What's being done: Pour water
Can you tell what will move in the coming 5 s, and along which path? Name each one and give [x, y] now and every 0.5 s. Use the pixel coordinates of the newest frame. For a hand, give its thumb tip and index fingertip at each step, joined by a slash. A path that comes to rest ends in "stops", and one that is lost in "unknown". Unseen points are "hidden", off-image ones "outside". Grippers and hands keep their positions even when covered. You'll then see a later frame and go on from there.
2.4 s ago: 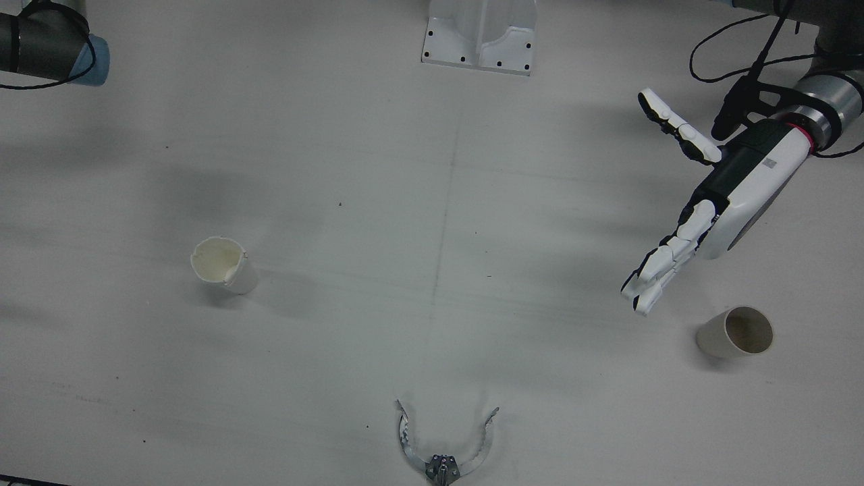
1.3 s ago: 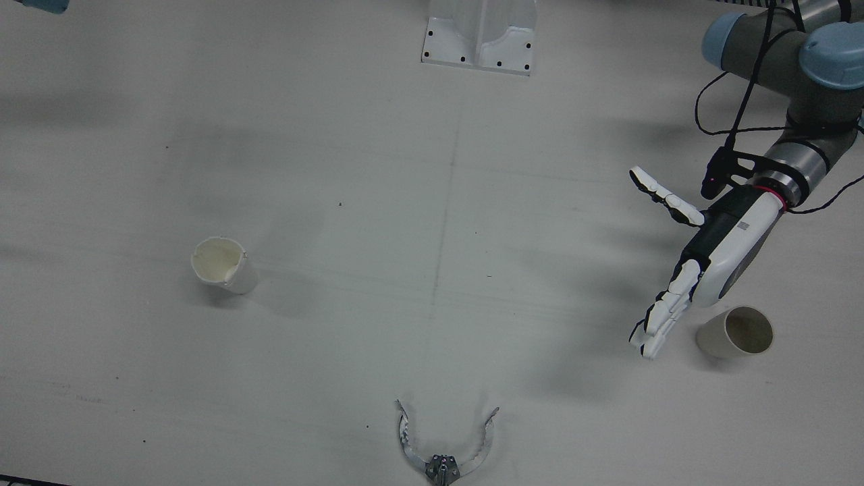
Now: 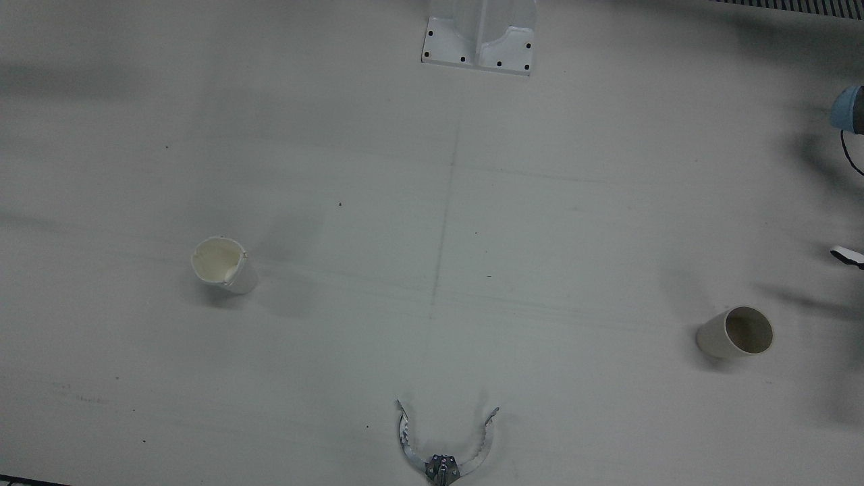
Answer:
gray-beige cup: [734, 333] [734, 333] [734, 333] [734, 332] [742, 331] [756, 327] [770, 324] [785, 322] [801, 322] [809, 322] [812, 322]
right robot hand: [833, 251]/[863, 382] [764, 265]/[811, 401] [743, 269]/[783, 401] [723, 272]/[755, 401] [717, 281]/[743, 391] [726, 296]/[747, 372] [735, 311]/[751, 353] [747, 317]/[761, 343] [762, 314]/[777, 343] [769, 311]/[783, 343] [770, 308]/[784, 344]

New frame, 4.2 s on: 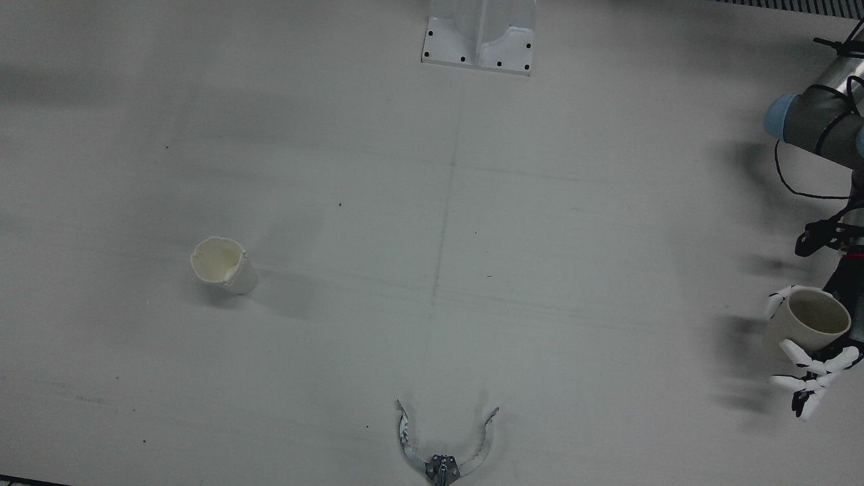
white paper cup: [224, 266] [224, 266] [224, 266] [224, 266] [224, 266] [224, 266] [224, 266] [224, 266] [224, 266] [223, 259] [222, 247]
gray-beige cup: [807, 321] [810, 322] [813, 322] [817, 323] [824, 326] [831, 329] [838, 331] [841, 333] [841, 334] [836, 334] [828, 334]
left robot hand: outside outside outside outside outside outside [201, 219]/[136, 303] [228, 226]/[174, 304] [250, 241]/[204, 317] [261, 242]/[221, 307] [266, 235]/[230, 281]
right robot hand: [768, 313]/[783, 343] [769, 310]/[783, 343] [770, 306]/[784, 344] [773, 304]/[786, 345] [782, 307]/[797, 348] [791, 311]/[807, 351] [800, 314]/[816, 354] [803, 317]/[821, 358] [803, 318]/[821, 358] [798, 318]/[813, 357] [788, 316]/[799, 357]

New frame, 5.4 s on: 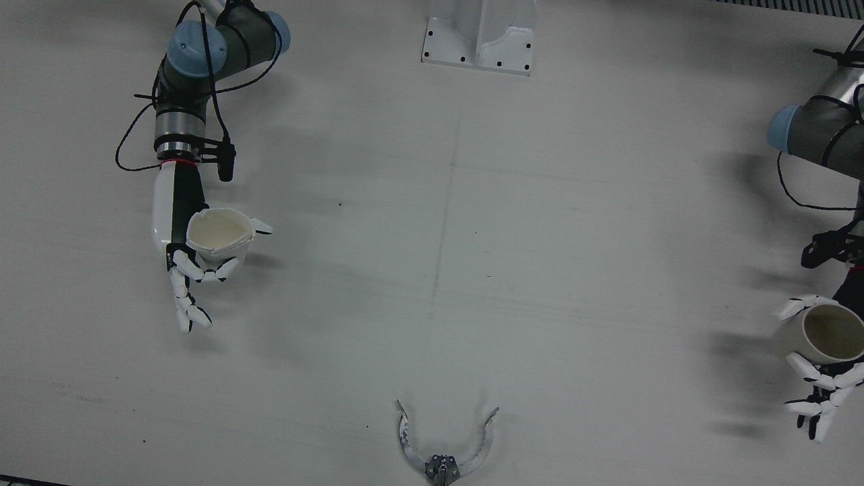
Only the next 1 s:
white paper cup: [221, 239] [189, 229] [156, 220]
gray-beige cup: [822, 333] [643, 271] [464, 209]
left robot hand: [270, 229]/[236, 262] [246, 219]/[206, 254] [221, 208]/[176, 245]
right robot hand: [782, 315]/[790, 356] [632, 248]/[612, 289] [483, 182]/[435, 223]

